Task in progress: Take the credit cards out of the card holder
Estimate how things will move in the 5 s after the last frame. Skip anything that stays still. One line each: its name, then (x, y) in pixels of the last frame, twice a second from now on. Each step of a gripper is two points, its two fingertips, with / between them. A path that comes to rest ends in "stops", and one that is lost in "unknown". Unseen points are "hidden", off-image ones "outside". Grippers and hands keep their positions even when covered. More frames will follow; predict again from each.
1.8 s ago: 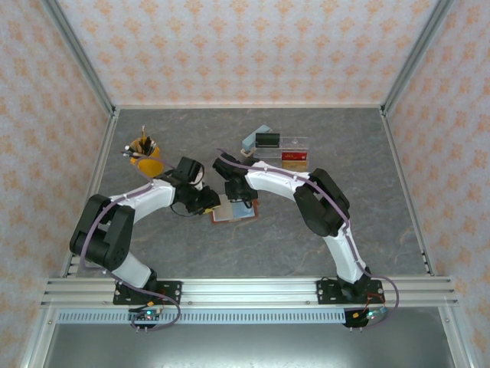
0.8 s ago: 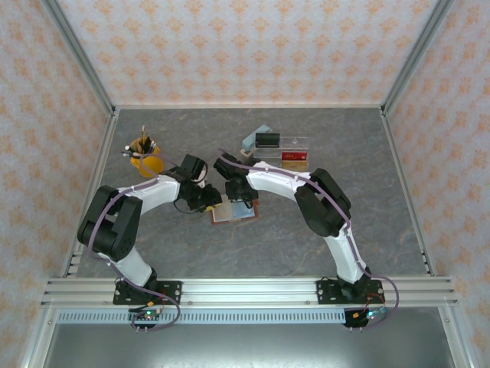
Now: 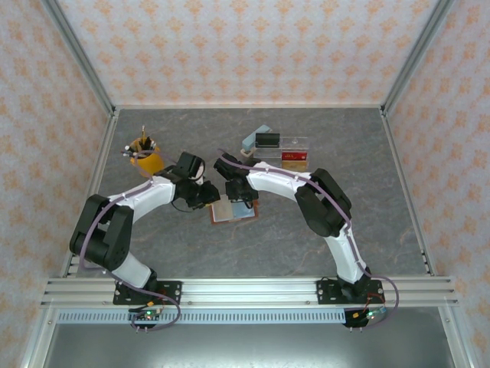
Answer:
robot's right gripper: (237, 199)/(243, 198) (237, 199)/(243, 198) (237, 199)/(243, 198) (240, 196)/(246, 196) (234, 188)/(249, 187) (238, 195)/(249, 194) (232, 196)/(239, 197) (235, 198)/(239, 199) (235, 199)/(238, 200) stops

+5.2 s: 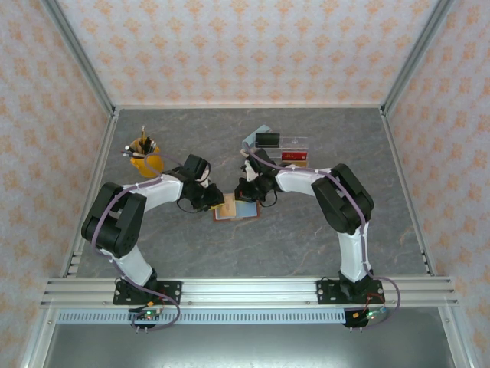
gold credit card: (227, 205) (228, 206) (230, 206) (230, 206) (229, 206) (239, 205) (250, 197) (268, 175) (289, 150) (296, 155) (295, 156)
robot's left gripper: (219, 205)/(222, 203) (217, 205)/(221, 204) (222, 205)/(224, 204) (221, 207)/(223, 206) (221, 207)/(223, 206) (219, 206)/(225, 204) (218, 194)/(230, 189) (188, 170)/(213, 161) (168, 169)/(197, 164) (165, 170)/(194, 168) (167, 174)/(196, 172)
robot's right gripper: (236, 199)/(236, 199) (239, 200)/(239, 200) (236, 199)/(241, 201) (236, 201)/(239, 202) (236, 202)/(237, 203) (248, 202)/(248, 202) (254, 194)/(254, 194) (285, 158)/(285, 158) (298, 138)/(298, 138) (299, 150)/(299, 150) (296, 153)/(296, 153)

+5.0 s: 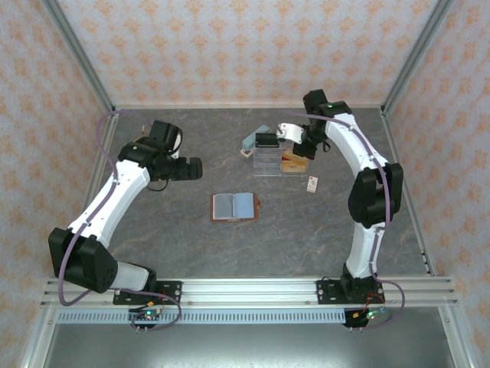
gold credit card: (295, 156) (297, 158) (299, 162) (298, 164) (295, 166) stops
robot's left gripper: (167, 173)/(196, 172) (168, 174)/(197, 173) (169, 175)/(198, 174) (170, 176)/(198, 175) (172, 178)/(200, 177) (173, 178)/(201, 177) (181, 189)/(206, 181) (175, 204)/(200, 193) (183, 202)/(204, 191) (198, 203)/(208, 197) (213, 206)/(218, 203)
robot's right gripper: (295, 153)/(295, 153) (298, 153)/(298, 153) (298, 157)/(298, 157) (298, 158)/(298, 158) (295, 160)/(295, 158) (293, 156)/(295, 152) (278, 161)/(283, 159) (235, 189)/(246, 186) (227, 198)/(236, 196) (233, 201)/(238, 199) (233, 201)/(238, 200)

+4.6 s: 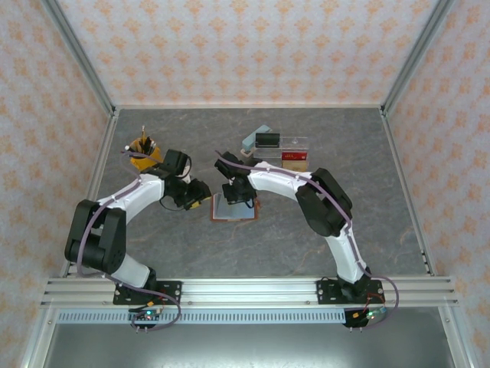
robot's left gripper: (201, 203)/(209, 198) (213, 206)/(218, 203) (217, 200)/(221, 197) (218, 202)/(225, 198) (224, 201)/(230, 197) (239, 205)/(247, 201) (244, 203)/(256, 198) (234, 198)/(240, 194) (222, 201)/(227, 197) (220, 204)/(227, 200) (220, 204)/(224, 202)
robot's right gripper: (233, 201)/(238, 200) (233, 201)/(238, 200) (233, 201)/(237, 200) (233, 201)/(237, 200) (238, 193)/(244, 193) (262, 169)/(277, 171) (260, 171)/(288, 173) (247, 175)/(262, 177) (242, 196)/(250, 197) (239, 199)/(251, 201) (239, 201)/(251, 201)

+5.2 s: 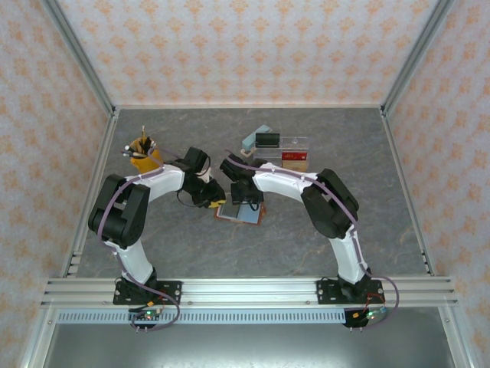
robot's left gripper: (220, 204)/(224, 202) (223, 206)/(228, 203) (221, 205)/(227, 203) (222, 206)/(228, 204) (225, 207)/(231, 206) (225, 203)/(226, 203) (220, 208)/(228, 205) (238, 200)/(247, 196) (230, 191)/(237, 187) (229, 197)/(233, 195) (232, 203)/(236, 201)
robot's right gripper: (240, 201)/(251, 201) (240, 201)/(251, 201) (240, 201)/(251, 201) (240, 201)/(251, 201) (239, 200)/(250, 201) (238, 195)/(251, 197) (241, 176)/(257, 179) (255, 177)/(272, 181) (255, 183)/(264, 184) (248, 192)/(251, 193) (250, 197)/(252, 197)

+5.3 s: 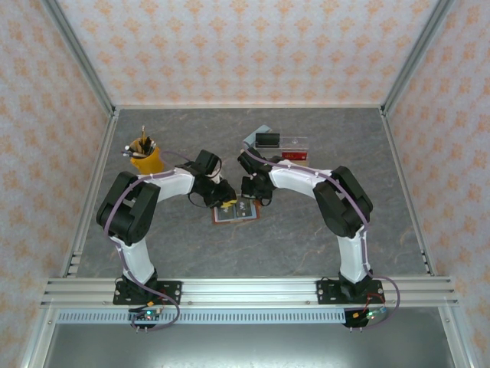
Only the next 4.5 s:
brown leather card holder: (235, 209) (236, 209) (237, 209) (237, 208) (233, 208) (226, 209) (220, 209) stops
black credit card: (243, 206) (244, 206) (245, 206) (244, 206) (235, 206) (221, 205) (216, 190) (229, 167) (233, 160) (235, 161)
robot's left gripper: (232, 204)/(236, 202) (234, 204)/(236, 202) (236, 204)/(238, 202) (234, 201)/(235, 201) (227, 203)/(228, 203) (214, 201)/(214, 201) (203, 191)/(203, 191) (224, 159)/(224, 158) (224, 153)/(225, 153) (221, 156)/(223, 154)
robot's right gripper: (250, 197)/(251, 197) (250, 197)/(251, 197) (250, 197)/(251, 197) (250, 196)/(251, 196) (250, 196)/(250, 196) (242, 178)/(251, 178) (235, 171)/(248, 173) (233, 157)/(245, 164) (229, 149)/(234, 155) (232, 154)/(232, 154)

